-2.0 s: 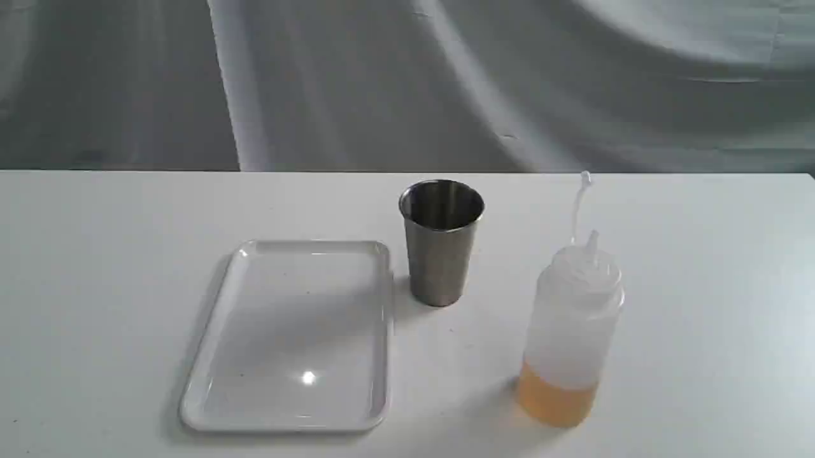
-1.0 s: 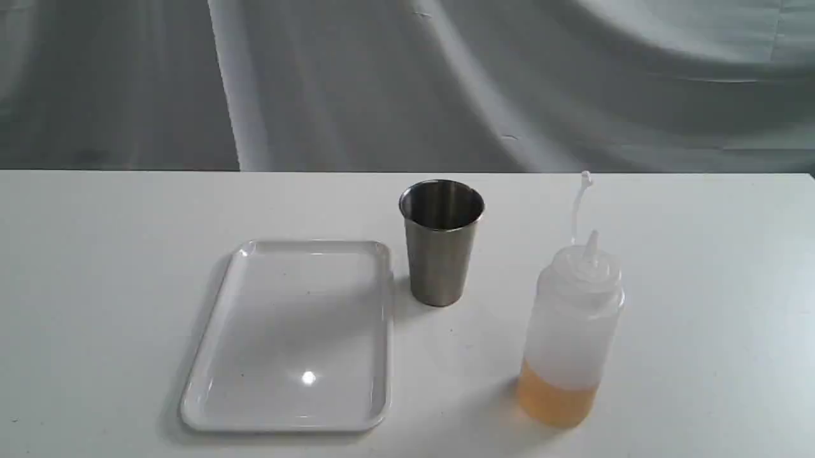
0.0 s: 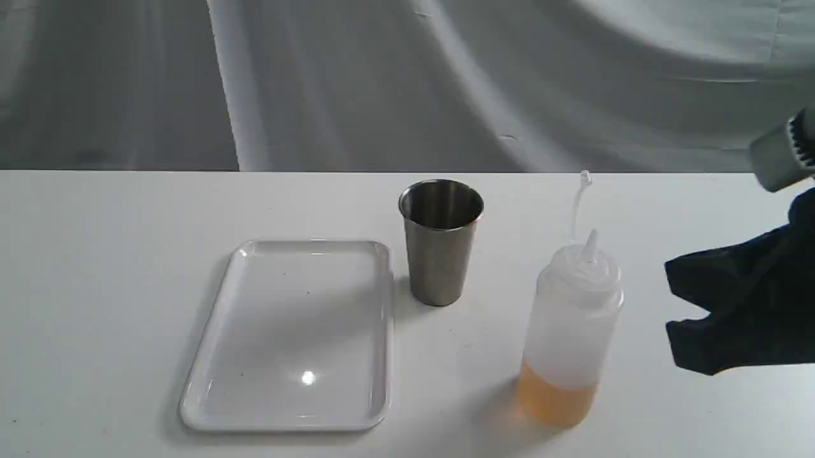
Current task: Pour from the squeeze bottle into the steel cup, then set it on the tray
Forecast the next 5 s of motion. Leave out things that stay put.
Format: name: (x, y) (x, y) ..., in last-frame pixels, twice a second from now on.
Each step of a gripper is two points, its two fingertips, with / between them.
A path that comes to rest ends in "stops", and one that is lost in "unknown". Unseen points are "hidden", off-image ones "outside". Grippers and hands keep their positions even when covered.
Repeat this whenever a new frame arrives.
translucent squeeze bottle with amber liquid: (570, 331) (570, 331) (570, 331) (570, 331) (570, 331) (570, 331) (572, 330) (573, 329) (574, 328) (584, 320) (612, 264)
robot's right gripper: (678, 273)/(678, 273) (667, 377)/(667, 377) (636, 411)/(636, 411) (610, 423)/(664, 401) (588, 426)/(689, 392) (583, 423)/(683, 392) (548, 388)/(642, 360) (527, 360)/(617, 336) (530, 355)/(616, 333) (541, 353)/(607, 336) (567, 320)/(638, 306)

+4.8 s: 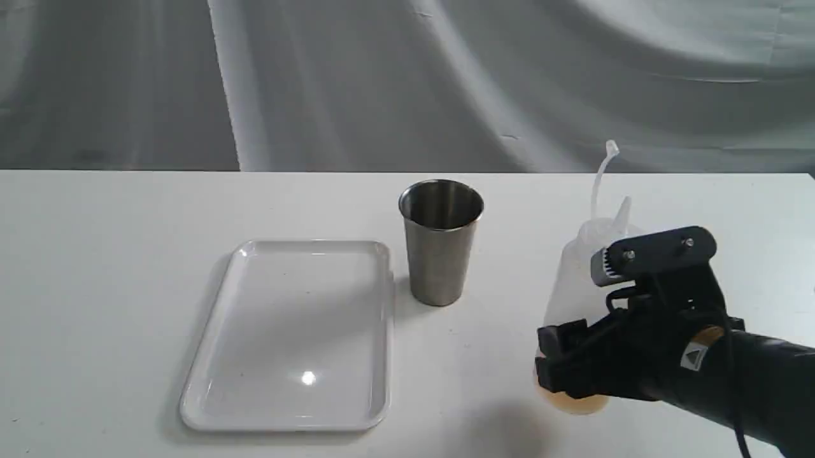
translucent squeeze bottle with amber liquid: (591, 310) (644, 193) (676, 87) (609, 172) (602, 166) (596, 160) (588, 151) (583, 145) (574, 141) (575, 128) (572, 119)
robot's right gripper: (546, 340)/(615, 324) (603, 216)/(676, 198) (640, 138)/(711, 91) (587, 207)/(642, 157) (595, 207)/(652, 159) (584, 195)/(635, 141) (570, 188)/(612, 128) (591, 174)/(629, 111) (575, 183)/(601, 118) (585, 162)/(605, 95) (585, 156)/(596, 88)

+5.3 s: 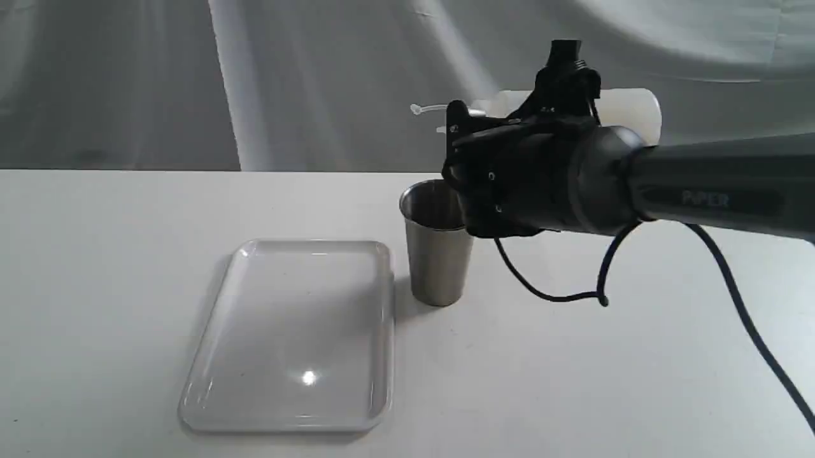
translucent squeeze bottle with amber liquid: (564, 126) (565, 120) (566, 113) (567, 107) (567, 100) (568, 96) (568, 94) (579, 88) (611, 73) (602, 56) (514, 55)
robot's right gripper: (578, 155)/(582, 88) (582, 155)/(576, 87) (589, 147)/(573, 81) (592, 134)/(570, 69) (594, 123)/(565, 61) (596, 116)/(563, 56) (597, 115)/(562, 57) (584, 125)/(588, 56) (580, 102)/(640, 51) (612, 66)/(695, 23) (555, 57)/(640, 32)

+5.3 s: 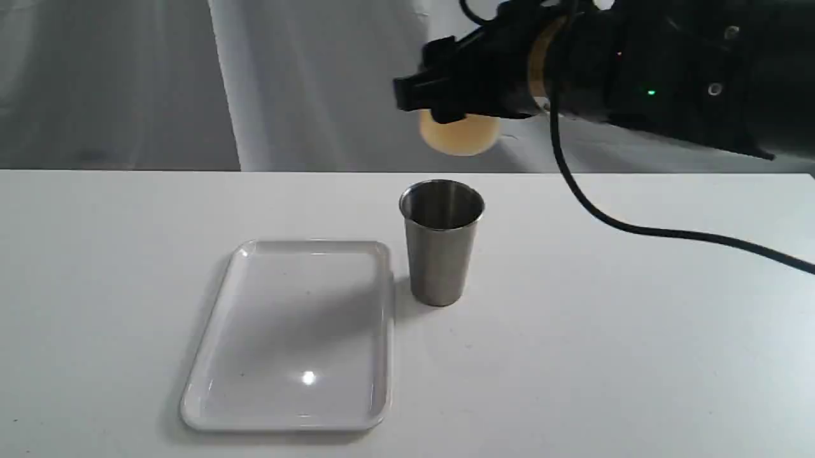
translucent squeeze bottle with amber liquid: (461, 53) (350, 79) (283, 158) (284, 201) (285, 244) (286, 266) (289, 274) (288, 283) stops
robot's right gripper: (408, 73)/(482, 53) (310, 106)/(378, 91) (250, 197)/(312, 173) (267, 270)/(323, 238) (263, 283)/(320, 251) (262, 297)/(319, 263) (267, 307)/(322, 270) (265, 316)/(320, 278) (263, 317)/(318, 280) (255, 322)/(324, 275) (247, 315)/(327, 262)

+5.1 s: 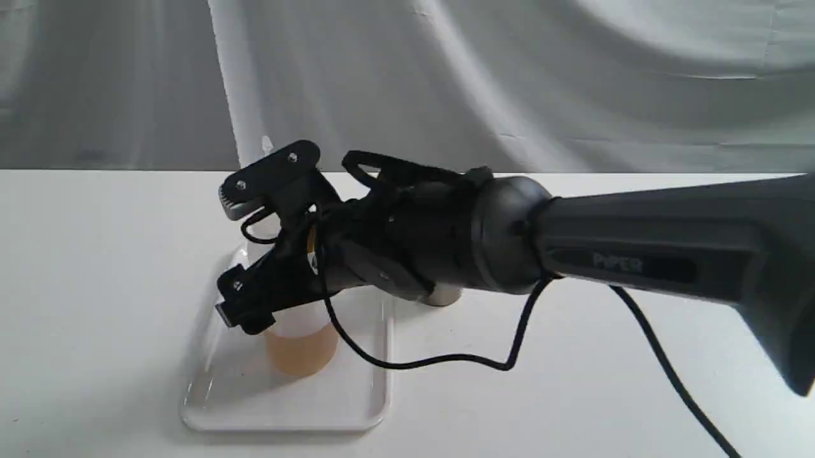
robot's right gripper: (243, 299)/(324, 247) (261, 216)/(355, 166) (347, 184)/(458, 131) (531, 187)/(550, 177) (622, 215)/(622, 215) (679, 214)/(679, 214) (768, 97)/(768, 97) outside outside outside outside

